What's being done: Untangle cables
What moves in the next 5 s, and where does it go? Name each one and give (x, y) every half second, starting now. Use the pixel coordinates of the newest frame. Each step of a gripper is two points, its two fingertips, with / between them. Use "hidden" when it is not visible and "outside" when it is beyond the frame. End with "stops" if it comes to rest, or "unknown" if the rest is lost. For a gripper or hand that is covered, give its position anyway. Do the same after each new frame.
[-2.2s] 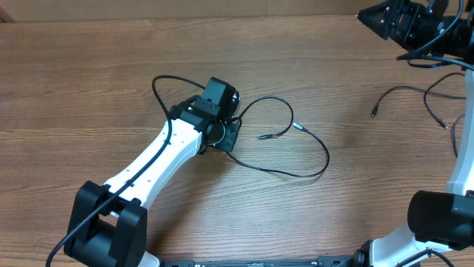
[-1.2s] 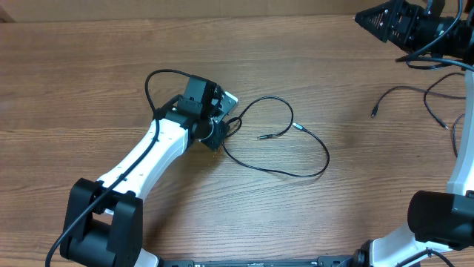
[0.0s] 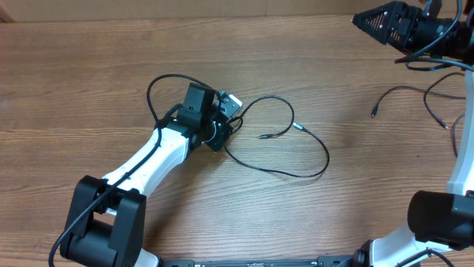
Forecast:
black cable with silver plug: (276, 138) (276, 138) (277, 139) (283, 140) (276, 123) (263, 122) (262, 126) (258, 121) (258, 118) (262, 119) (241, 142)
robot's left gripper: (221, 125)/(230, 132) (224, 128)/(228, 131) (227, 129)/(228, 130) (238, 131)/(239, 131) (234, 102)/(234, 102) (228, 108)/(229, 108) (231, 110)/(231, 111) stops
robot's right gripper: (356, 22)/(376, 32) (355, 22)/(375, 31) (355, 22)/(375, 32) (341, 40)/(361, 44) (301, 89)/(312, 85) (269, 103)/(277, 96) (258, 100)/(263, 92) (249, 97)/(251, 93) (248, 90)/(248, 90) (257, 81)/(257, 81) (280, 71)/(285, 67)

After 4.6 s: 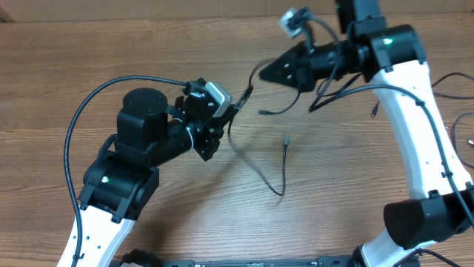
black cable with silver plug: (263, 119) (236, 148) (248, 152) (240, 154) (237, 154) (237, 154) (237, 154) (236, 155) (236, 155) (238, 151) (248, 151)
robot's left gripper: (234, 109)/(235, 110) (233, 108)/(234, 109) (235, 106)/(236, 107) (230, 114)/(231, 116) (208, 117)/(208, 117) (200, 133)/(200, 133) (181, 150)/(183, 151) (187, 151)/(188, 152) (189, 152)/(190, 152) (187, 151)/(193, 153) (188, 145)/(196, 146)
robot's right gripper: (266, 72)/(267, 72) (279, 75)/(286, 70) (276, 94)/(283, 90) (275, 98)/(285, 89) (260, 108)/(274, 98) (225, 115)/(241, 102) (211, 132)/(224, 123) (200, 137)/(208, 131) (203, 134)/(203, 134) (211, 128)/(211, 128) (234, 121)/(234, 121)

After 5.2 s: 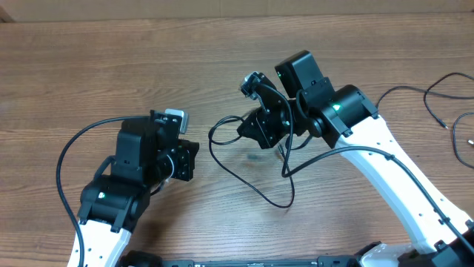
black cable with silver plug: (253, 154) (257, 157) (257, 157) (256, 157) (256, 155) (256, 146) (256, 137) (254, 140) (251, 162) (252, 164) (252, 173)
robot's left gripper: (190, 145)/(197, 146) (204, 133)/(213, 138) (209, 130)/(218, 136) (209, 128)/(219, 135) (210, 128)/(220, 135) (215, 132)/(215, 132) (216, 132)/(216, 132) (216, 132)/(216, 132) (217, 137)/(217, 137) (225, 136)/(225, 136) (235, 134)/(235, 134)
robot's right gripper: (242, 132)/(242, 132) (248, 140)/(248, 139) (250, 140)/(250, 140) (247, 139)/(247, 139) (240, 138)/(240, 138) (234, 139)/(234, 139) (242, 121)/(242, 121) (259, 100)/(259, 100) (297, 72)/(297, 72) (277, 96)/(288, 96) (250, 115)/(257, 108)

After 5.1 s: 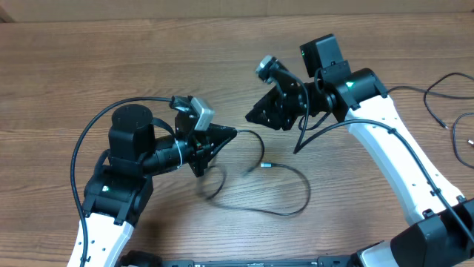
black cable with silver plug: (252, 174) (243, 177) (243, 177) (243, 177) (244, 176) (249, 173) (255, 148) (327, 96) (435, 105) (457, 125) (457, 129)
robot's left gripper: (235, 132)/(235, 132) (228, 143)/(228, 144) (206, 159)/(207, 159) (190, 167)/(190, 167) (187, 169)/(187, 169) (187, 167)/(188, 167) (187, 167)/(188, 167) (189, 163)/(191, 163) (189, 163)/(192, 163) (191, 161)/(193, 161) (193, 138)/(196, 139)
robot's right gripper: (249, 118)/(254, 110) (255, 116)/(267, 106) (256, 125)/(270, 115) (235, 166)/(245, 147) (209, 186)/(215, 162) (208, 171)/(208, 171) (225, 118)/(225, 118) (364, 45)/(364, 45) outside outside (442, 33)/outside

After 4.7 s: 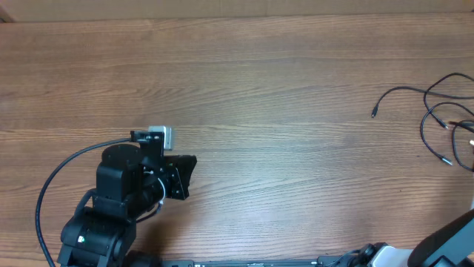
black cable with black plug: (424, 96) (424, 96) (424, 96) (424, 96) (424, 96) (426, 95) (445, 90) (469, 92) hidden hidden hidden
robot's left gripper: (192, 156)/(195, 157) (180, 128)/(184, 128) (169, 120)/(175, 121) (168, 120)/(179, 122) (167, 120)/(181, 122) (167, 120)/(182, 122) (174, 122)/(190, 126) (184, 124)/(198, 129) (187, 125)/(201, 130) (183, 118)/(195, 123) (152, 131)/(162, 134)
robot's right gripper: outside (412, 41)/(460, 38) (374, 75)/(415, 77) (361, 102)/(385, 114) (369, 105)/(387, 115) (376, 113)/(376, 113) (422, 96)/(422, 96) outside outside (433, 48)/(466, 56) (330, 75)/(367, 59)

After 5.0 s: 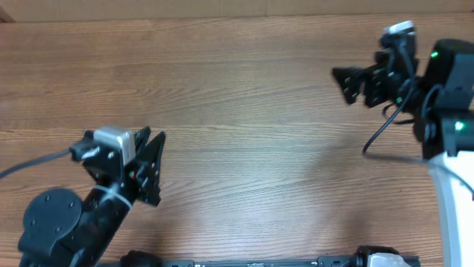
robot's left gripper: (152, 131)/(162, 134) (142, 170)/(146, 171) (133, 176)/(147, 176) (115, 169)/(158, 166) (127, 173)/(162, 165) (80, 154)/(111, 137) (81, 150)/(121, 149) (90, 149)/(132, 143) (96, 150)/(139, 143) (110, 156)/(150, 149) (114, 160)/(154, 155)
robot's right gripper: (330, 75)/(367, 59) (335, 131)/(383, 117) (387, 155)/(433, 172) (396, 152)/(439, 174) stops

